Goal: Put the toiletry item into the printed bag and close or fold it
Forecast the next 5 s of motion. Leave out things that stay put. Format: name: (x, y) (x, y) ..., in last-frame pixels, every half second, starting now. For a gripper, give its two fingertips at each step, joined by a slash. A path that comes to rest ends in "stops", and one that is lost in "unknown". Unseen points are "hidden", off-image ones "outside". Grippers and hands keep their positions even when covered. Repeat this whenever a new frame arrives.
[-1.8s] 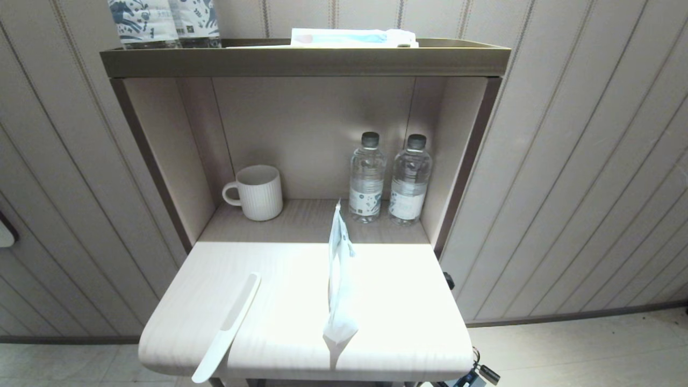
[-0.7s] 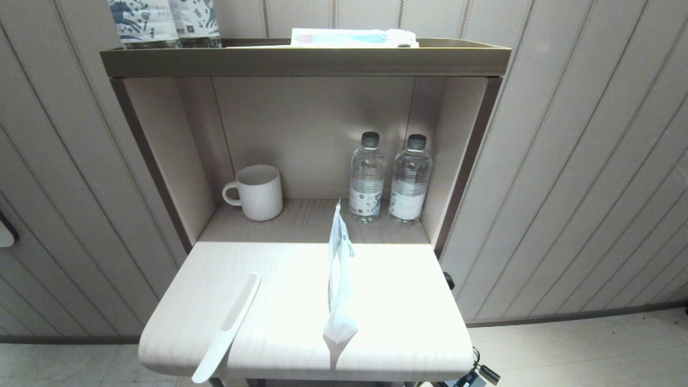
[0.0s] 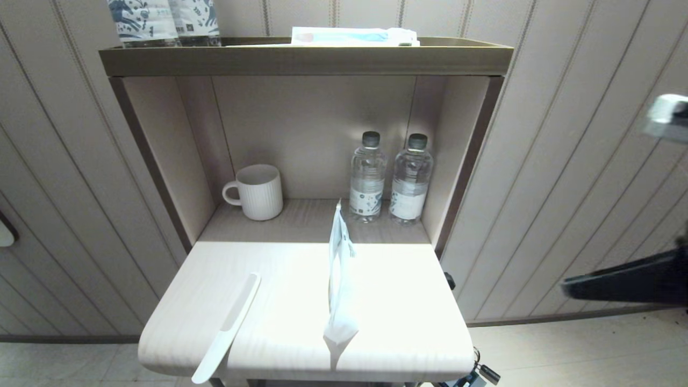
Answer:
robot's right gripper: (560, 287)/(561, 286) (400, 308)/(441, 273) (314, 306)/(374, 270) (294, 305)/(357, 270) (299, 312)/(362, 276) (302, 315)/(365, 278) (301, 306)/(365, 272) (295, 307)/(362, 274) (311, 300)/(352, 281) (303, 304)/(358, 279) (309, 303)/(354, 281)

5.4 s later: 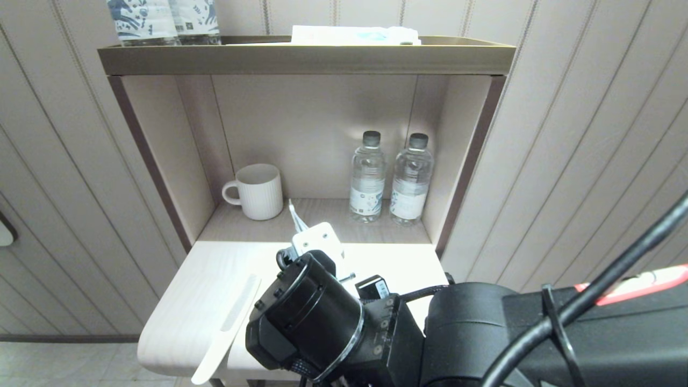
horse-printed zip bag: (323, 283) (382, 300) (442, 317) (476, 337) (452, 359) (391, 339) (345, 323) (342, 316) (338, 311) (329, 311) (320, 311)
robot's left gripper: outside outside outside (19, 259)/(20, 260) (138, 199)/(138, 199) (177, 200)/(154, 213) (187, 196)/(135, 229) (180, 158)/(123, 178) (176, 233)/(127, 325) (218, 229)/(180, 312) (225, 242)/(187, 328)
robot's right gripper: (330, 293)/(332, 292) (338, 274)/(341, 273) (447, 272)/(449, 271) (553, 361)/(552, 356) (540, 367)/(538, 361) (461, 332)/(460, 327) (433, 317)/(432, 312) (434, 311)/(433, 307) (423, 309)/(422, 304) (413, 311)/(412, 306) (413, 312)/(411, 307)

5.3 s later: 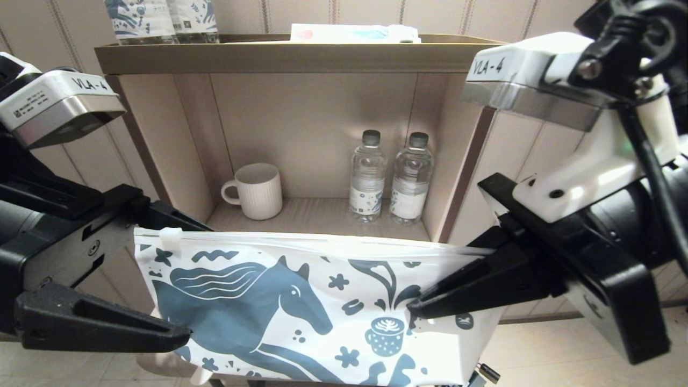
horse-printed zip bag: (314, 311) (315, 312) (307, 308) (306, 308) (308, 305) (310, 301) (313, 306) (300, 299) (260, 280) (212, 253) (178, 246)
robot's left gripper: (225, 240)/(185, 329) (227, 247)/(188, 339) (231, 249)/(192, 340) (229, 257)/(203, 319) (219, 283)/(218, 284) (221, 285)/(220, 287) (226, 291)/(225, 293) (239, 285)/(239, 287) (207, 269)/(208, 271) (159, 252)/(160, 254) (125, 251)/(126, 253)
robot's right gripper: (411, 311)/(409, 306) (411, 312)/(410, 307) (404, 309)/(403, 304) (402, 309)/(401, 304) (401, 309)/(400, 304) (397, 309)/(396, 304) (405, 358)/(392, 280) (422, 360)/(398, 248) (394, 291)/(405, 223) (338, 263)/(380, 216) (303, 254)/(356, 216)

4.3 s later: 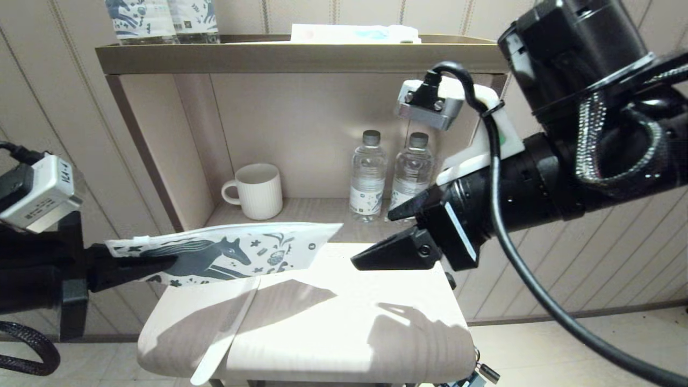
horse-printed zip bag: (224, 254) (188, 252) (167, 215) (170, 215) (173, 216) (174, 219) (175, 222) (176, 224) (179, 227) (182, 232) (187, 235)
robot's left gripper: (173, 253)/(173, 255) (135, 256)/(136, 257) (117, 226)/(118, 227) (119, 225)/(120, 226) (124, 227)/(125, 228) (130, 231)/(131, 232) (130, 235)/(131, 236) (127, 237)/(128, 238) (131, 240)/(132, 241) (134, 244)/(135, 245) (139, 246)/(139, 247)
robot's right gripper: (351, 263)/(388, 215) (318, 258)/(366, 216) (276, 259)/(333, 226) (249, 301)/(313, 266) (246, 305)/(319, 306) (218, 355)/(296, 350) outside (132, 365)/(217, 382) (149, 386)/outside (138, 380)/outside outside

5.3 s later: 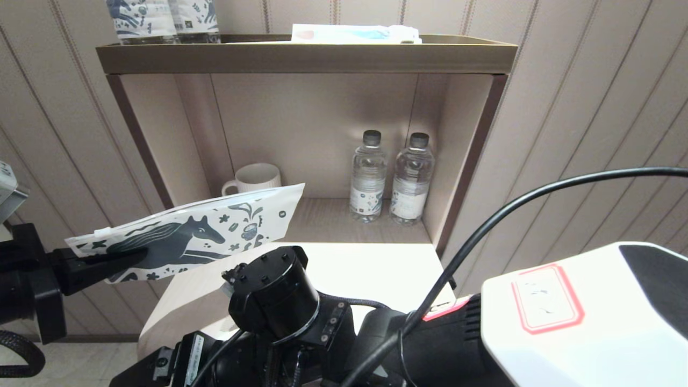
horse-printed zip bag: (189, 235) (192, 238) (193, 239) (195, 239) (198, 241) (199, 240) (199, 239) (206, 238) (223, 236) (250, 236) (285, 247)
white comb: (228, 327) (228, 327) (228, 327) (228, 327) (227, 325) (226, 320) (224, 315) (260, 309) (374, 302) (453, 245) (449, 219)
robot's left gripper: (142, 246)/(143, 247) (145, 248)/(146, 249) (147, 247)/(148, 248) (148, 249)/(149, 250) (151, 251)/(152, 252) (153, 252)/(154, 253) (156, 254)/(157, 255) (157, 255)/(158, 256) (164, 255)/(165, 257) (199, 236)/(200, 237) (224, 245)/(224, 246)
robot's right gripper: outside outside (124, 379)/outside (126, 373)/outside (134, 366)/(201, 386) (154, 363)/(197, 378) (174, 369)/(177, 370) (193, 361)/(196, 362) (372, 385)/(375, 384) (503, 299)/(504, 295) (503, 254)/(504, 250)

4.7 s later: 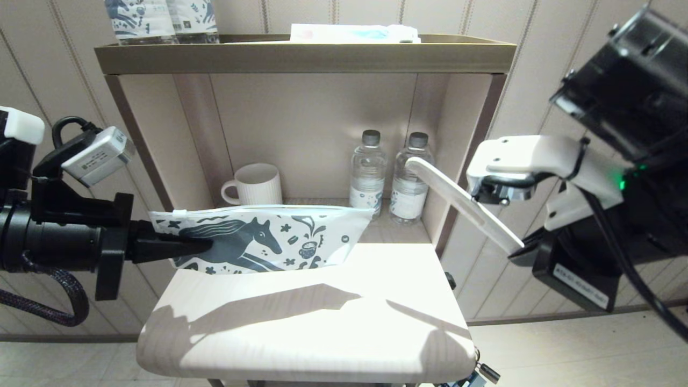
horse-printed zip bag: (262, 238) (297, 252) (331, 271) (339, 266) (346, 261) (342, 274) stops
white comb: (466, 206) (441, 227) (429, 263) (409, 246) (389, 229) (343, 105) (305, 135) (305, 166) (305, 162) (309, 162) (311, 170)
robot's left gripper: (208, 239)/(208, 240) (241, 241)/(241, 242) (268, 252)/(268, 254) (274, 257)/(274, 259) (282, 252)/(282, 253) stops
robot's right gripper: (509, 258)/(510, 255) (494, 268)/(495, 264) (493, 302)/(493, 298) (494, 316)/(494, 312) (446, 274)/(447, 270) (383, 175)/(385, 172) (341, 230)/(343, 227) (339, 244)/(341, 241) (337, 241)/(339, 237) (336, 237)/(338, 234) (340, 243)/(341, 241)

